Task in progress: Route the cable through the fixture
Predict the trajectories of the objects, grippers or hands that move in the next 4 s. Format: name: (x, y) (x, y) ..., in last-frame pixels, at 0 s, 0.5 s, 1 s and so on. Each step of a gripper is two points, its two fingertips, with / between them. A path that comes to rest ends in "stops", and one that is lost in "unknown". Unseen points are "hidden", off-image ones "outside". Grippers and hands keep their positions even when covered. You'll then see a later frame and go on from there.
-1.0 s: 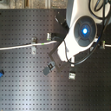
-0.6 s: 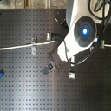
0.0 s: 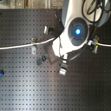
robot's right gripper: (68, 43)/(68, 42) (64, 41)/(64, 41) (61, 37)/(62, 37) (59, 37)/(60, 37) (59, 37)/(60, 37) (62, 37)/(63, 37) (65, 36)/(65, 37) (64, 36)/(65, 36) (63, 34)/(63, 34)

